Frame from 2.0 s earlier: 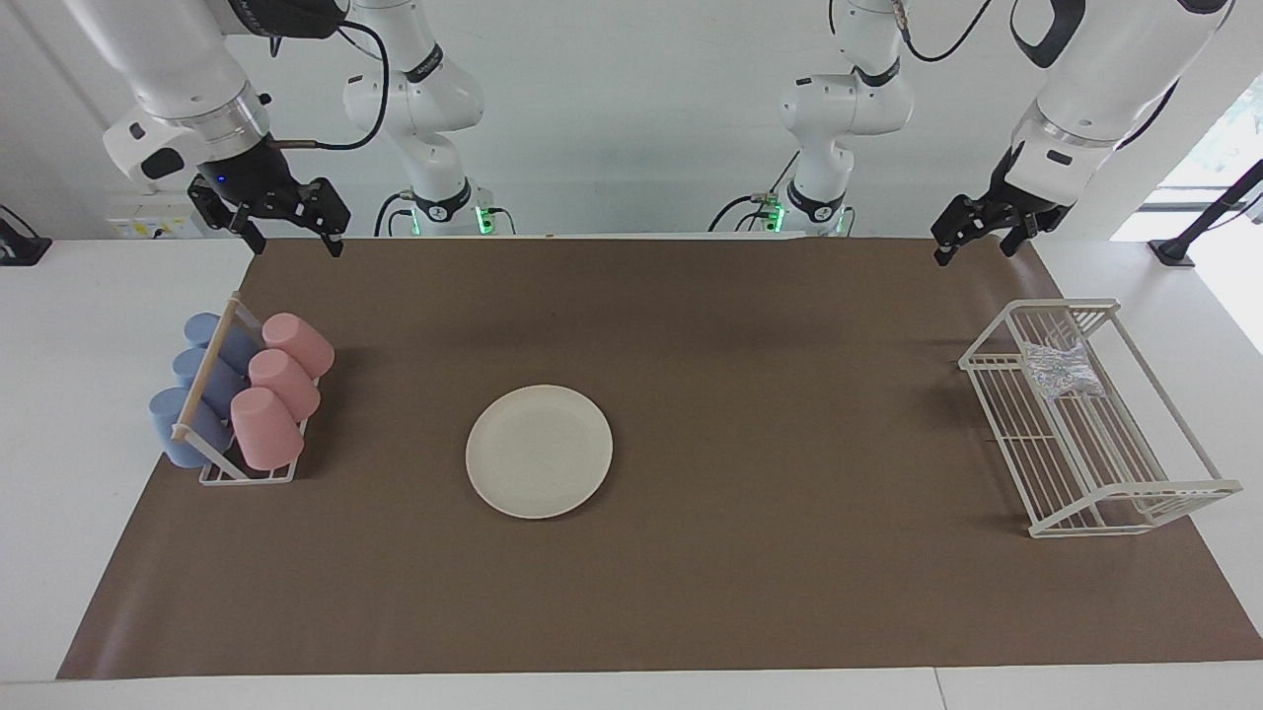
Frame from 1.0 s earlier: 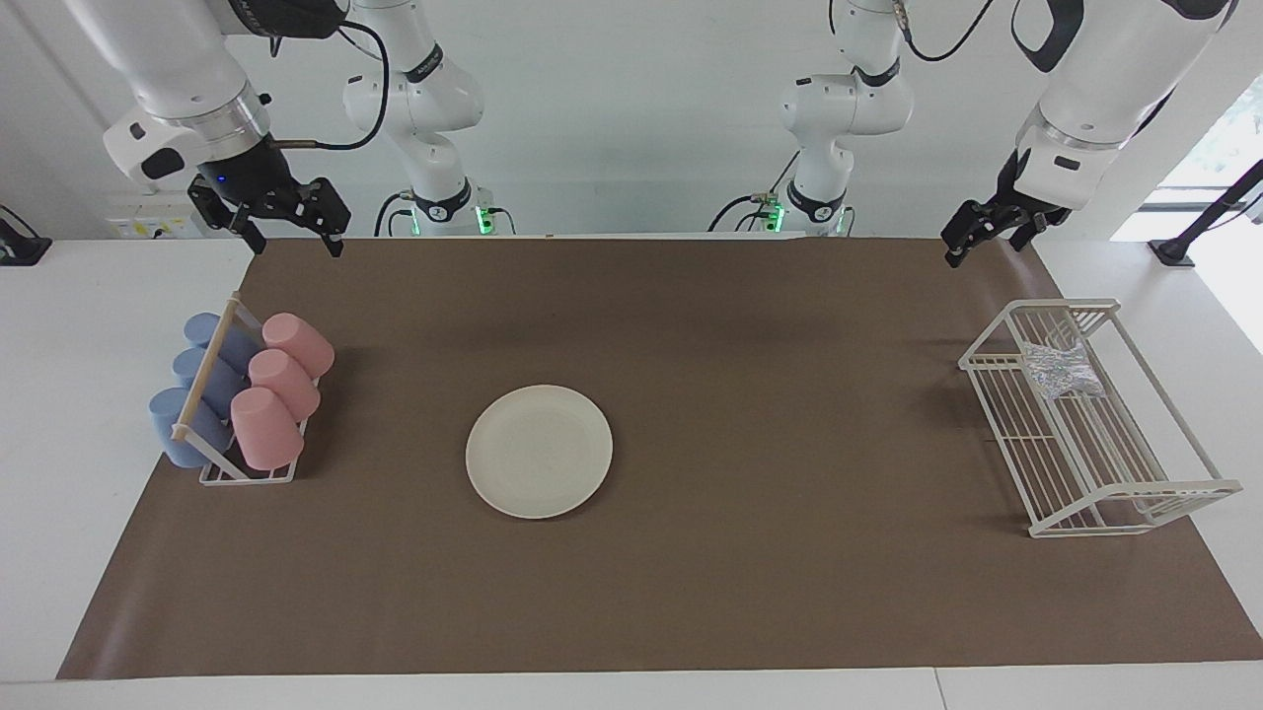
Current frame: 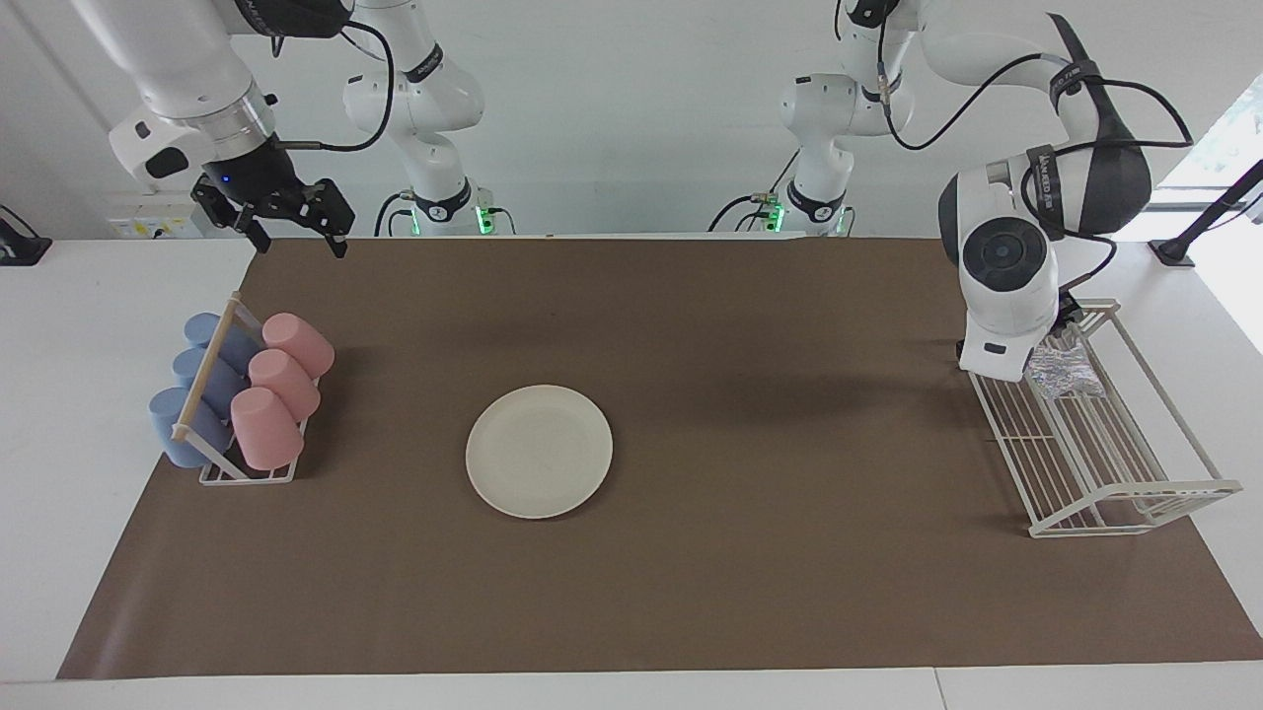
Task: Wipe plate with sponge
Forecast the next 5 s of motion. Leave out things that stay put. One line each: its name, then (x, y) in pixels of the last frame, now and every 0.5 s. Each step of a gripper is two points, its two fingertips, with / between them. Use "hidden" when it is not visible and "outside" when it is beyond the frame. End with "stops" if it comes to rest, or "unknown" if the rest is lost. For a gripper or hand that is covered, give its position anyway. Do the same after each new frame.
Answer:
silver mesh sponge: (1062, 371) (1062, 371) (1062, 371) (1063, 370) (1068, 368) (1072, 367) hidden (928, 272) (844, 275) (790, 258) (750, 241)
robot's left gripper: (991, 362)/(1054, 332) (1014, 386)/(1076, 357) (1027, 383)/(1081, 357) (1031, 382)/(1080, 359) (1059, 372)/(1061, 371) (1060, 352)/(1062, 350) (989, 286)/(991, 285) (958, 255)/(958, 255) (872, 257)/(872, 257) (812, 244)/(812, 245) (781, 231)/(781, 232)
robot's right gripper: (269, 248)/(340, 253) (295, 243)/(361, 255) (347, 232)/(409, 252) (390, 218)/(447, 243) (439, 205)/(483, 237) (499, 191)/(530, 227) (548, 181)/(569, 221) (617, 176)/(632, 213) (677, 174)/(691, 205) (682, 183)/(699, 212) (712, 204)/(738, 227)

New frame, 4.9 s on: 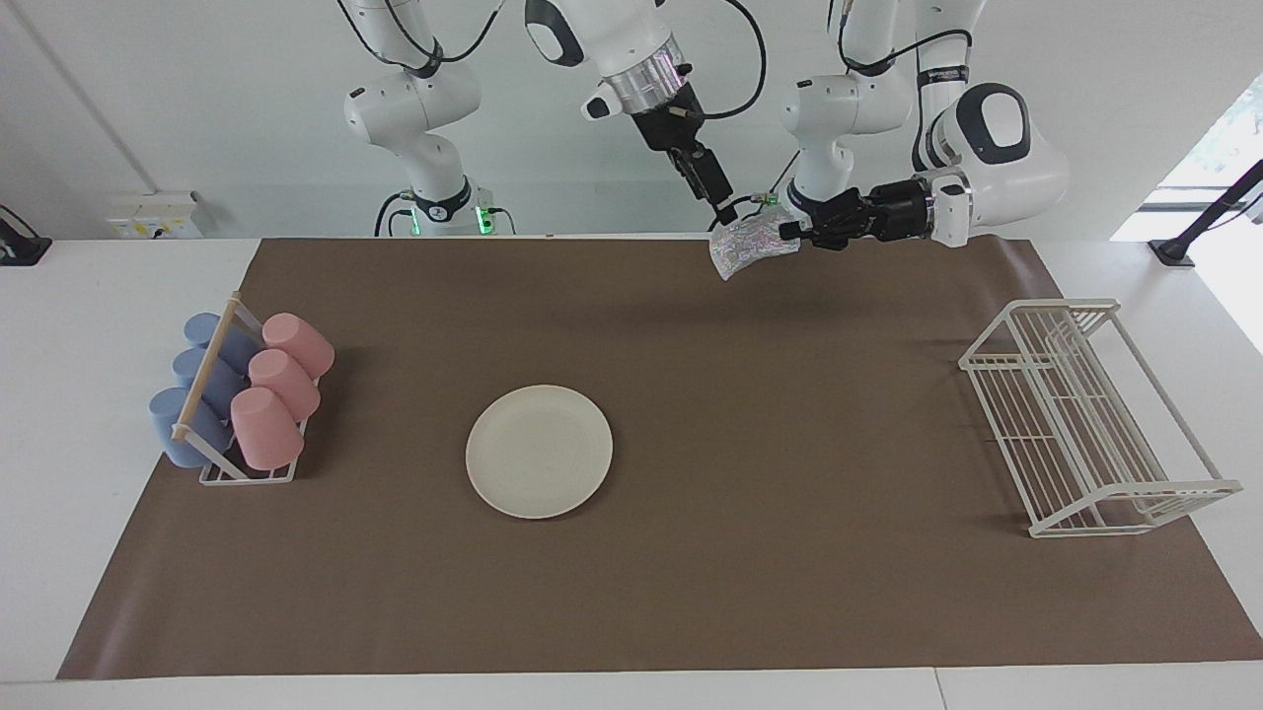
silver mesh sponge: (752, 243) (744, 235) (740, 233) (740, 234) (699, 277) (617, 368) (570, 428) (527, 444) (560, 427) (518, 443) (510, 445)
robot's left gripper: (784, 234)/(784, 235) (779, 225)/(778, 226) (769, 221)/(768, 222) (770, 221)/(770, 222) (770, 207)/(768, 225) (783, 211)/(789, 242) (819, 251)/(845, 270) (852, 260)/(882, 267) (871, 264)/(907, 267) (877, 266)/(914, 267) (881, 267)/(919, 267)
robot's right gripper: (706, 199)/(730, 223) (719, 210)/(746, 234) (730, 223)/(751, 240) (739, 234)/(742, 236) (703, 271)/(706, 272) (591, 382)/(593, 384) (566, 430)/(569, 432) (521, 447)/(524, 449) (557, 433)/(560, 435) (524, 446)/(527, 448) (511, 450)/(514, 452)

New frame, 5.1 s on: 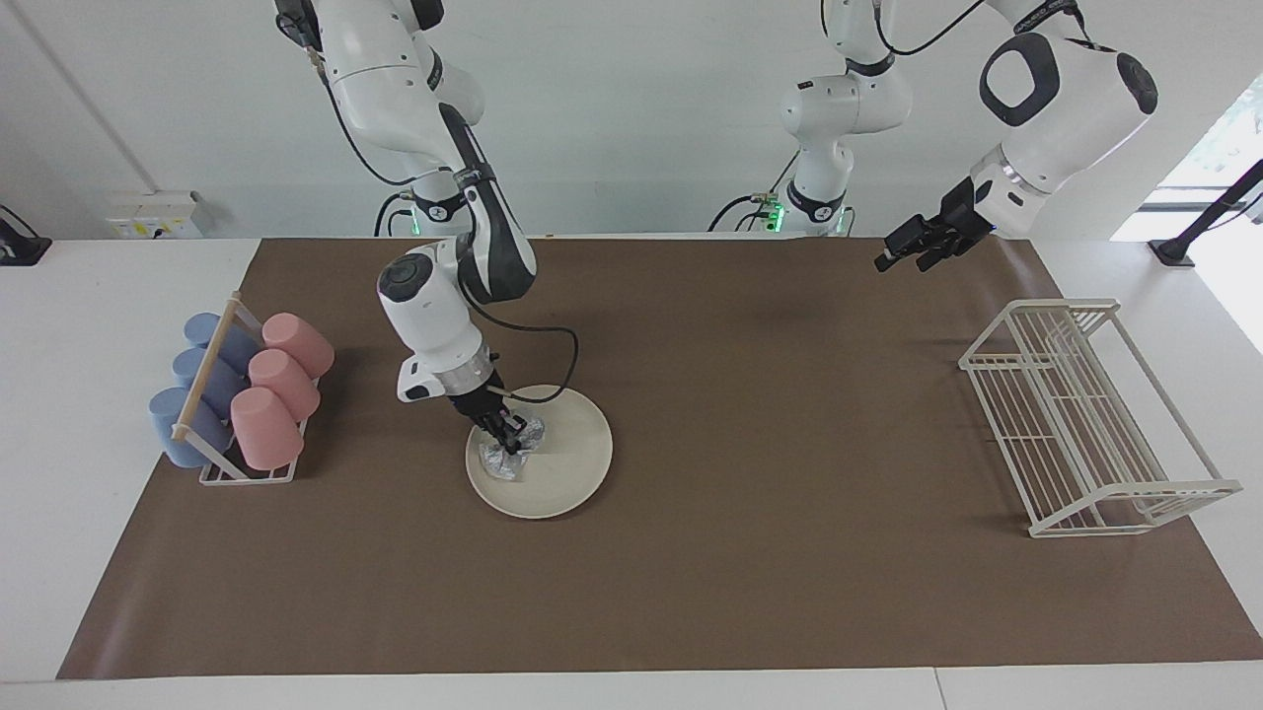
silver mesh sponge: (511, 444) (565, 424) (580, 398) (583, 255) (634, 234) (654, 234) (657, 237) (659, 239) (662, 243) (664, 247) (685, 258)
robot's left gripper: (881, 267)/(919, 267) (882, 268)/(920, 267) (882, 269)/(920, 268) (852, 261)/(880, 268) (805, 228)/(813, 249) (750, 211)/(754, 245) (688, 194)/(699, 233) (679, 206)/(685, 228) (674, 215)/(675, 217) (679, 217)/(680, 219) (696, 229)/(697, 230)
robot's right gripper: (524, 446)/(526, 448) (573, 427)/(575, 429) (570, 380)/(573, 382) (578, 245)/(581, 248) (649, 225)/(651, 228) (654, 234)/(657, 238) (654, 235)/(656, 238) (653, 236)/(655, 239) (652, 236)/(655, 240) (625, 223)/(647, 247) (442, 231)/(502, 257)

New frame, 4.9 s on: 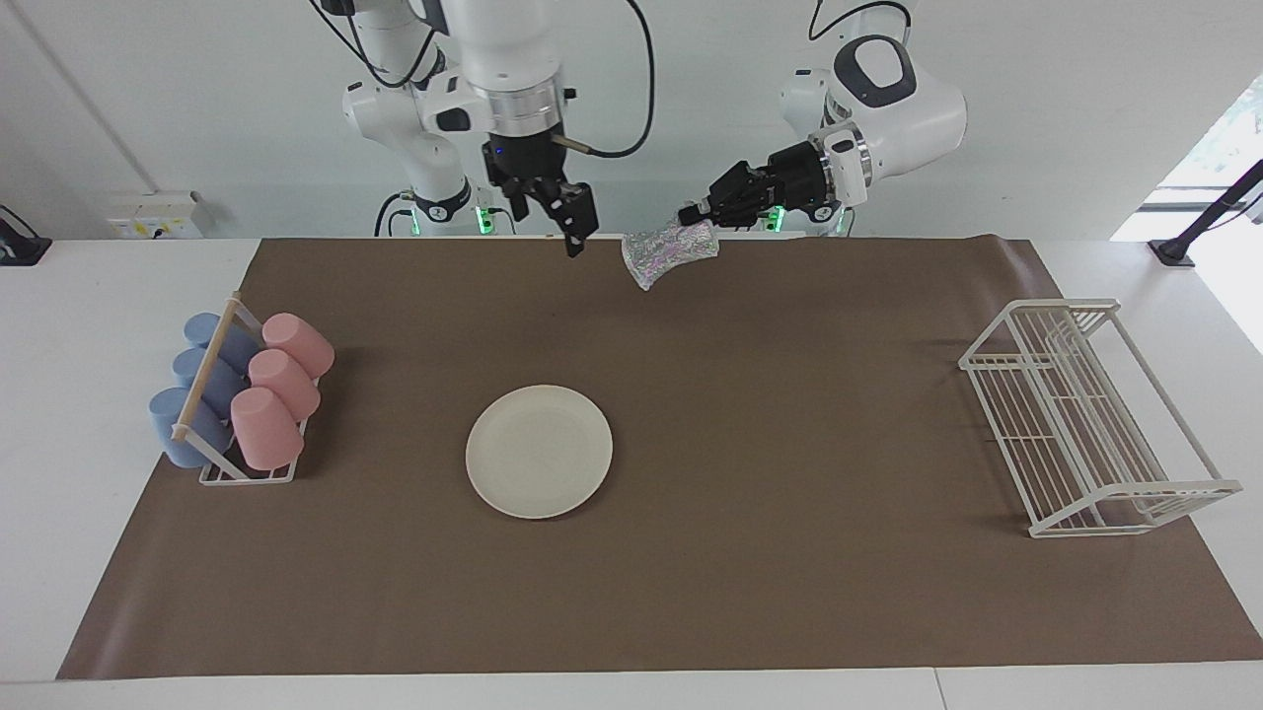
silver mesh sponge: (669, 250) (765, 296) (832, 311) (904, 310) (977, 306) (1053, 327) (1066, 352) (1069, 375) stops
robot's left gripper: (690, 223)/(690, 225) (769, 269)/(769, 270) (857, 292)/(859, 291) (918, 279)/(921, 277) (979, 272)/(983, 269) (1040, 302)/(1044, 300) (1044, 342)/(1048, 340) (1050, 358)/(1053, 356) (1035, 364)/(1068, 351) (1022, 369)/(1082, 344) (1006, 358)/(1070, 324)
robot's right gripper: (474, 226)/(530, 255) (300, 252)/(373, 256) (285, 226)/(358, 227) (266, 239)/(337, 240) (258, 247)/(329, 249) stops

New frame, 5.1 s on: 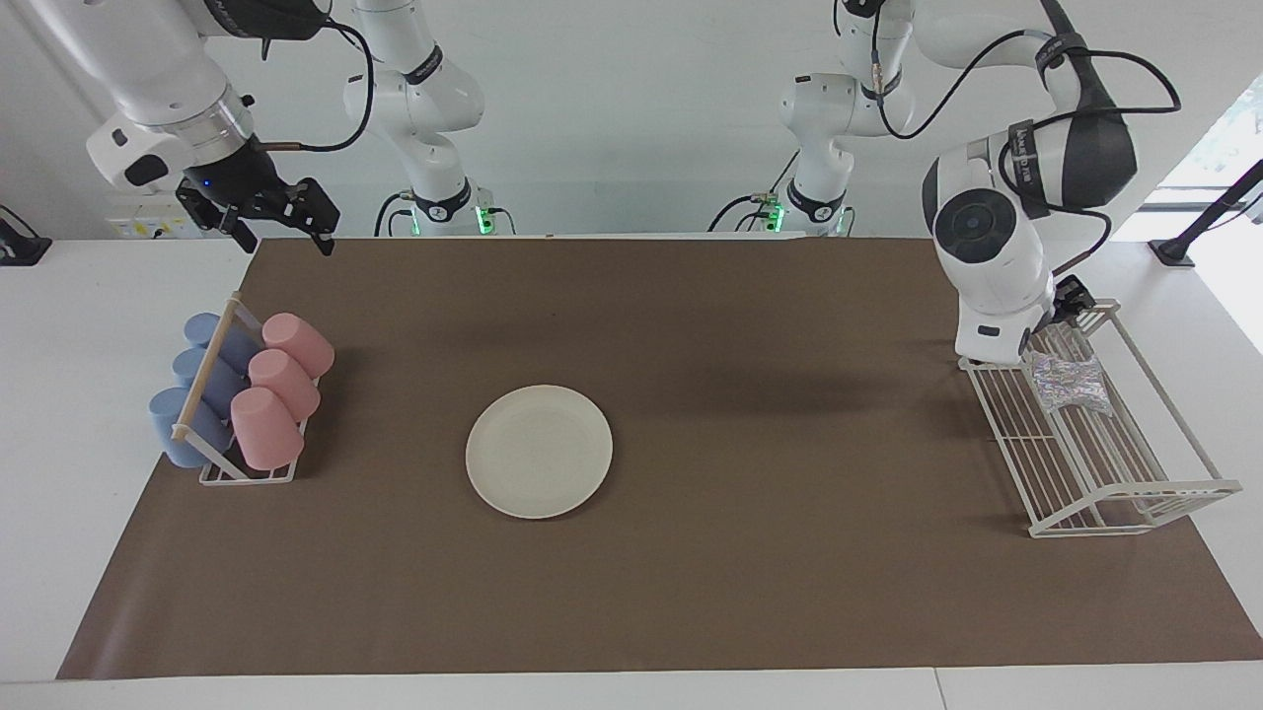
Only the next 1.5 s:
robot's left gripper: (1004, 355)/(1068, 321) (1016, 304)/(1076, 273) (974, 271)/(1026, 251) (949, 270)/(1004, 255)

